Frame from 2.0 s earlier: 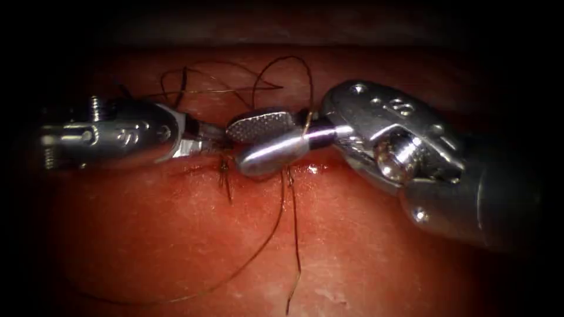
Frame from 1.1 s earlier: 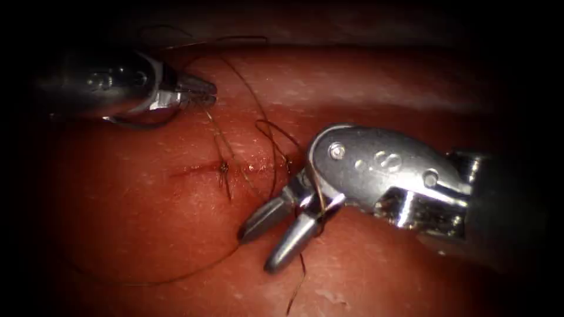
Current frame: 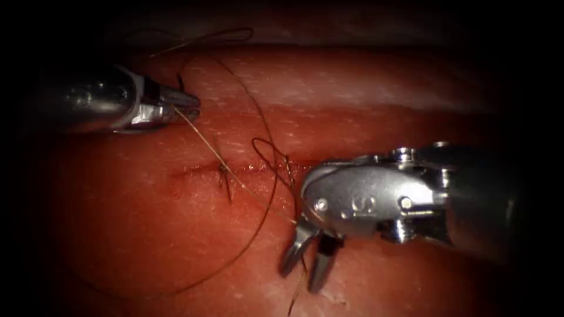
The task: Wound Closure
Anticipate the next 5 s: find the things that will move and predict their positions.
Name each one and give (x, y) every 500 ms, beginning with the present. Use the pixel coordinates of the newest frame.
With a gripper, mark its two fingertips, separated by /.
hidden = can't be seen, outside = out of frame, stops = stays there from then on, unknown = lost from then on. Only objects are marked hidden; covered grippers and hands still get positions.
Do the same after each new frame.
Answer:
curved suture needle: (166, 111) (160, 115) (157, 149) (164, 196) (156, 201) (146, 195) (149, 197) (158, 201) (160, 197) (163, 193) (160, 186)
thin brown suture thread: (236, 167) (230, 167) (217, 183) (208, 210) (199, 216) (194, 216) (204, 213) (225, 204) (237, 192) (249, 179) (242, 174)
left gripper: (199, 103)/(197, 115) (178, 139)/(176, 152) (148, 191)/(146, 203) outside outside outside outside outside outside (270, 32)/(269, 46) (260, 80)/(258, 92)
right gripper: (283, 275)/(314, 291) (279, 241)/(288, 248) (275, 175)/(281, 183) (284, 150)/(287, 157) (281, 118)/(283, 125) (275, 113)/(278, 120) (300, 86)/(300, 110) (332, 62)/(328, 107) (320, 104)/(317, 134) (307, 147)/(305, 161) (267, 118)/(261, 133)

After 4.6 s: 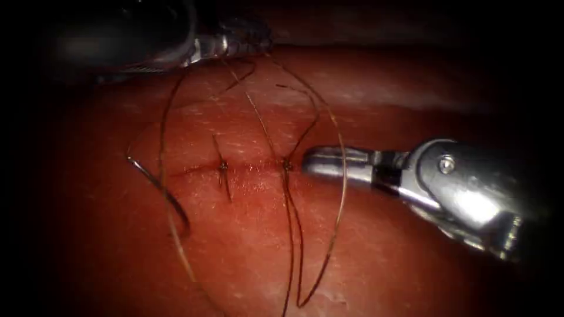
curved suture needle: (163, 192) (159, 184) (157, 182) (160, 188) (162, 190) (159, 195) (158, 198) (158, 200) (156, 204) (170, 183) (181, 129)
thin brown suture thread: (251, 176) (240, 173) (234, 169) (234, 163) (234, 163) (236, 163) (238, 164) (238, 165) (229, 158) (227, 122) (245, 93)
left gripper: (270, 32)/(269, 46) (258, 92)/(255, 104) (244, 137)/(241, 148) (228, 159)/(227, 172) (233, 170)/(231, 183) (214, 187)/(213, 202) (213, 185)/(212, 200) (214, 185)/(214, 200) (187, 133)/(186, 148) outside outside
right gripper: (305, 155)/(303, 166) (258, 108)/(251, 124) (253, 76)/(235, 100) (312, 66)/(274, 105) (316, 57)/(280, 95) (323, 63)/(294, 84) (301, 74)/(278, 101) (290, 82)/(274, 108) (296, 85)/(289, 100) (303, 110)/(298, 119) (293, 152)/(287, 162)

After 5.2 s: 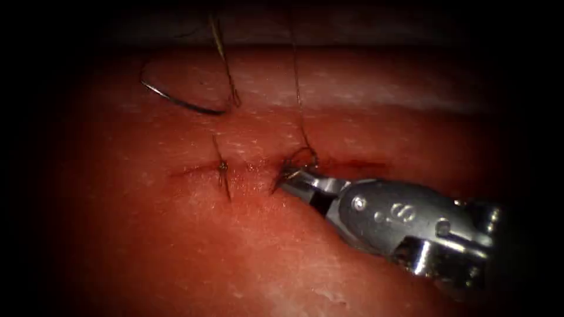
curved suture needle: (182, 102) hidden hidden hidden hidden (234, 19) (228, 18) (220, 21) (214, 27) (210, 32) (210, 35)
thin brown suture thread: (256, 88) (286, 107) (304, 121) (302, 125) (300, 130) (291, 135) (284, 143) (284, 148) stops
right gripper: (285, 169)/(279, 180) (274, 202)/(269, 212) (264, 225)/(259, 235) (255, 235)/(249, 245) (245, 244)/(240, 255) (280, 219)/(259, 265) (311, 151)/(275, 209) (299, 111)/(261, 159) (275, 99)/(239, 144) (255, 89)/(220, 132) (254, 91)/(220, 134)

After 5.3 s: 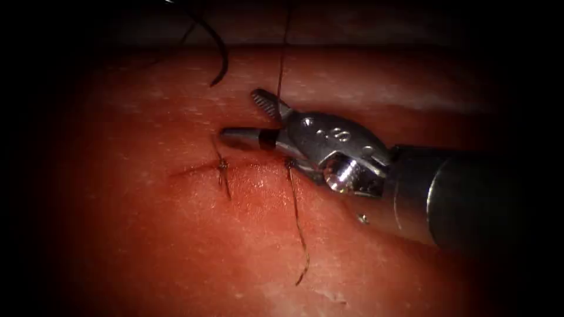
curved suture needle: (210, 37) (195, 40) (167, 69) (152, 121) (145, 160) (139, 198) (157, 212) (153, 212) (157, 216) (159, 217) hidden
thin brown suture thread: (285, 148) (271, 106) (234, 49) (202, 74) (190, 117) (177, 159) (225, 192) (224, 181) (224, 173) (230, 172) (272, 210)
left gripper: outside outside outside outside outside outside (223, 146)/(212, 243) (180, 79)/(174, 151) outside outside (489, 166)/(507, 295)
right gripper: (253, 92)/(219, 135) (243, 91)/(220, 120) (295, 98)/(281, 121) (388, 103)/(360, 151) (401, 113)/(372, 165) (413, 124)/(384, 179) (406, 130)/(378, 186) (368, 137)/(341, 199) (366, 137)/(338, 201) (376, 137)/(349, 199) (414, 137)/(391, 198)

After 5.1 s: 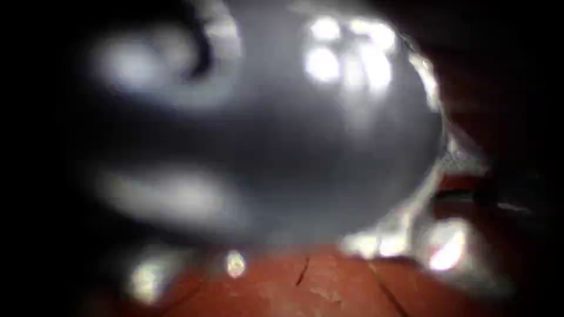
curved suture needle: hidden hidden (153, 185) (136, 108) (119, 31) (130, 70) (130, 82) (128, 87) stops
thin brown suture thread: (282, 220) (260, 187) (242, 162) (231, 149) (220, 137) (184, 159) (178, 158) (180, 151) (177, 146) stops
left gripper: (489, 166)/(507, 295) (371, 201)/(382, 289) (300, 223)/(308, 285) outside outside outside outside (211, 132)/(188, 304) (333, 215)/(320, 314) (320, 223)/(297, 286) (316, 231)/(287, 281)
right gripper: (423, 137)/(401, 198) (437, 141)/(414, 200) (440, 145)/(417, 203) (427, 147)/(404, 208) (414, 150)/(390, 212) (474, 120)/(449, 178) (474, 114)/(448, 173) (459, 113)/(431, 176) (457, 114)/(427, 180) stops

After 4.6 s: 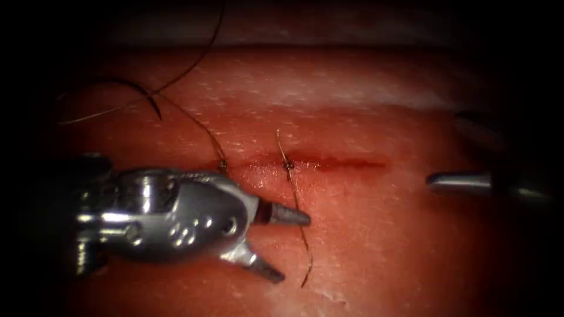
left gripper: (309, 220)/(283, 278) (317, 234)/(288, 282) (325, 247)/(294, 285) (337, 258)/(305, 290) (337, 262)/(325, 278) (314, 187)/(309, 200) (272, 130)/(268, 144) (264, 121)/(260, 135) (265, 121)/(261, 135) (269, 122)/(265, 136) (271, 125)/(267, 139)
right gripper: (457, 116)/(426, 181) (455, 117)/(425, 182) (453, 118)/(423, 184) (450, 120)/(420, 184) (447, 121)/(417, 184) (416, 114)/(387, 179) (338, 131)/(312, 195) (279, 131)/(255, 191) (255, 125)/(229, 181) (246, 121)/(220, 174) (242, 126)/(233, 144)

